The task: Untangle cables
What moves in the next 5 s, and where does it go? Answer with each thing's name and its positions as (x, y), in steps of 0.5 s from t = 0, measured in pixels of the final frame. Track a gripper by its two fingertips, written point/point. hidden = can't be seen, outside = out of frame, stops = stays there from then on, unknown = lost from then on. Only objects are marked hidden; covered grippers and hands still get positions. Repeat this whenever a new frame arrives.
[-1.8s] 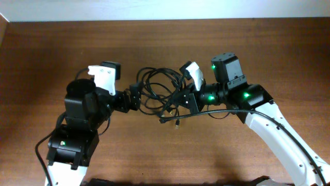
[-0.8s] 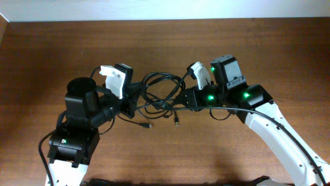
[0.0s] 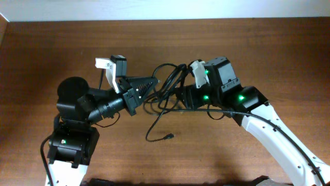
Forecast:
black cable with small plugs: (164, 98) (171, 90) (171, 103) (169, 119) (167, 125) (166, 131) (164, 137) (165, 138) (165, 138) (160, 131) (159, 126)
black cable with gold plug: (166, 89) (148, 79) (152, 88) (160, 100) (162, 105) (163, 112) (159, 120) (161, 123) (161, 123) (154, 116) (155, 109)
black cable with silver USB plug: (167, 90) (155, 79) (158, 91) (164, 107) (167, 112) (169, 119) (166, 127) (167, 128) (166, 128) (162, 122) (163, 115)
robot's left gripper: (156, 80)/(156, 80) (128, 70)/(128, 70) (108, 69)/(108, 69) (149, 88)/(149, 88) (136, 78)/(155, 94) (150, 77)/(165, 104) (151, 92)/(161, 108) (159, 100)/(164, 112) (159, 104)/(161, 107) (155, 101)/(155, 101) (152, 95)/(152, 95)
robot's right gripper: (178, 94)/(191, 89) (230, 95)/(246, 101) (215, 91)/(230, 92) (182, 102)/(185, 84) (185, 94)/(186, 93) (172, 110)/(172, 110) (168, 117)/(168, 117) (171, 116)/(171, 116) (170, 118)/(170, 117) (168, 123)/(176, 107) (165, 95)/(181, 100)

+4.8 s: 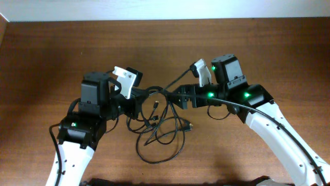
black cable with small plugs: (159, 127) (160, 124) (161, 120) (173, 93) (173, 87) (143, 102) (142, 101) (164, 94) (162, 102) (161, 110) (161, 103)
black cable with gold plug: (152, 111) (159, 107) (161, 104) (157, 93) (150, 90) (127, 98) (133, 92) (152, 77) (149, 87) (147, 97) (145, 91)
black cable with silver USB plug: (162, 117) (164, 112) (164, 108) (154, 93) (147, 88) (132, 102) (140, 101) (158, 80) (159, 90) (161, 100) (161, 98)
robot's left gripper: (148, 93)/(148, 93) (162, 92)/(162, 93) (163, 87)/(163, 87) (115, 80)/(115, 79) (96, 82)/(96, 81) (80, 83)/(80, 83) (112, 70)/(112, 70) (131, 45)/(132, 45) (123, 35)/(123, 35) (120, 51)/(134, 49) (92, 99)/(115, 85)
robot's right gripper: (169, 98)/(187, 95) (164, 97)/(182, 104) (176, 100)/(176, 100) (237, 79)/(237, 79) (263, 85)/(263, 86) (273, 90)/(279, 99) (234, 94)/(251, 101) (205, 106)/(224, 106) (190, 90)/(208, 88) (194, 91)/(213, 92) (186, 102)/(205, 102)

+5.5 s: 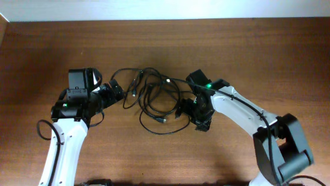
black cable with small plugs: (161, 103) (161, 108) (177, 90) (197, 61) (258, 57) (304, 87) (322, 82) (313, 86) (310, 89) stops
black cable with silver USB plug: (161, 98) (162, 97) (168, 99) (174, 100) stops
robot's right gripper: (177, 118)/(195, 128) (182, 133)/(183, 133) (199, 104)/(199, 104) (236, 25)/(236, 25) outside outside outside (320, 65)/outside (301, 25)/(324, 39) (198, 51)/(220, 61) (156, 92)/(170, 99)

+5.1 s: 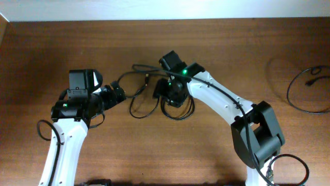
black cable with gold plug: (151, 95) (155, 90) (196, 86) (206, 111) (217, 34) (281, 35) (283, 47) (288, 51) stops
black cable with silver USB plug: (176, 100) (177, 98) (192, 95) (184, 102) stops
robot's right gripper: (154, 96)/(167, 102) (164, 87)/(164, 87) (191, 44)/(192, 44) (208, 104)/(208, 104) (242, 24)/(243, 24) (292, 8)/(292, 8) (289, 43)/(289, 43) (271, 31)/(291, 44) (228, 54)/(254, 61) (185, 109)/(203, 98) (178, 118)/(195, 105)

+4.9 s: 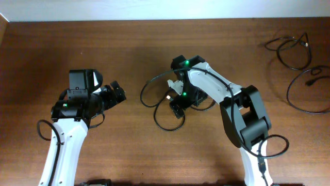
black cable with silver USB plug: (185, 101) (185, 102) (186, 104) (223, 97) (257, 98) (277, 99) stops
robot's left gripper: (102, 104)/(123, 91) (102, 104)/(123, 91) (102, 104)/(123, 91) (102, 104)/(123, 91) (102, 104)/(123, 91) (102, 104)/(123, 91) (102, 104)/(123, 91) (102, 104)/(123, 91) (102, 104)/(123, 91) (102, 104)/(123, 91) (106, 100)/(131, 96)
robot's right gripper: (178, 117)/(194, 105) (185, 119)/(200, 104) (187, 109)/(187, 109) (226, 99)/(226, 99) (270, 102)/(270, 102) (263, 79)/(281, 87) (274, 77)/(307, 86) (267, 74)/(298, 83) (263, 72)/(293, 80) stops

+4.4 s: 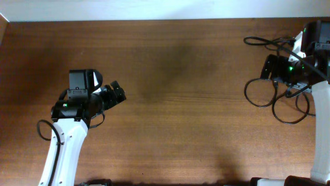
robot's left gripper: (102, 104)/(123, 91) (102, 107)/(125, 97) (115, 100)/(141, 110) (106, 111)/(133, 117) (104, 110)/(131, 117) (99, 111)/(127, 116) stops
robot's right gripper: (263, 72)/(293, 80) (263, 72)/(293, 80) (263, 72)/(293, 80) (263, 72)/(293, 80) (263, 71)/(293, 80) (263, 71)/(293, 80) (263, 71)/(293, 80) (271, 69)/(303, 78) (248, 93)/(273, 95) (235, 113)/(260, 110) (233, 115)/(260, 109)

